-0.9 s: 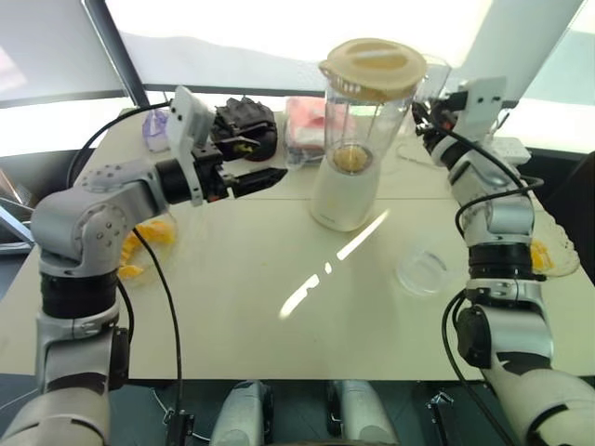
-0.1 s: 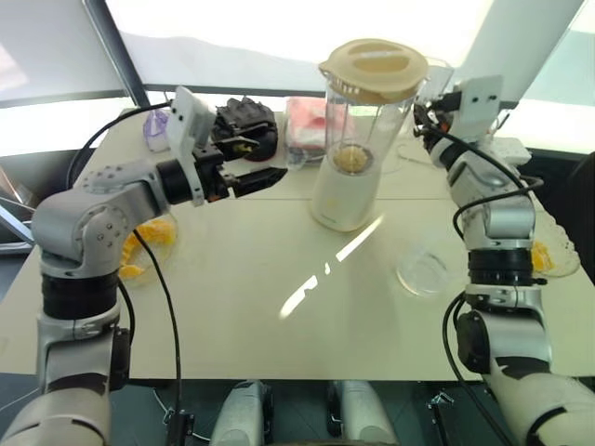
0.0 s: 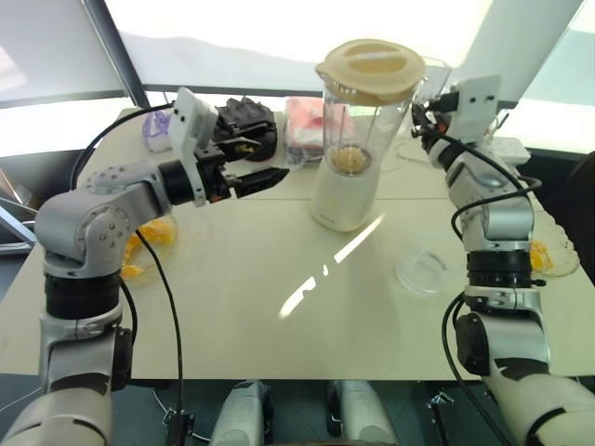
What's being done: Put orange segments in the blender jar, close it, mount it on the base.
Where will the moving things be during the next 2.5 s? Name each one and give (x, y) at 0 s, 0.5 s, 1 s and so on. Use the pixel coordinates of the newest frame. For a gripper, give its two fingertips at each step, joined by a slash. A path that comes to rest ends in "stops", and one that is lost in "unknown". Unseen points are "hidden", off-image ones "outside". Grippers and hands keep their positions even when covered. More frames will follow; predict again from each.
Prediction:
right gripper: (411, 104)/(419, 101) (415, 103)/(423, 101) (416, 103)/(426, 100) (413, 113)/(433, 105) (409, 134)/(441, 122) (409, 154)/(452, 140)

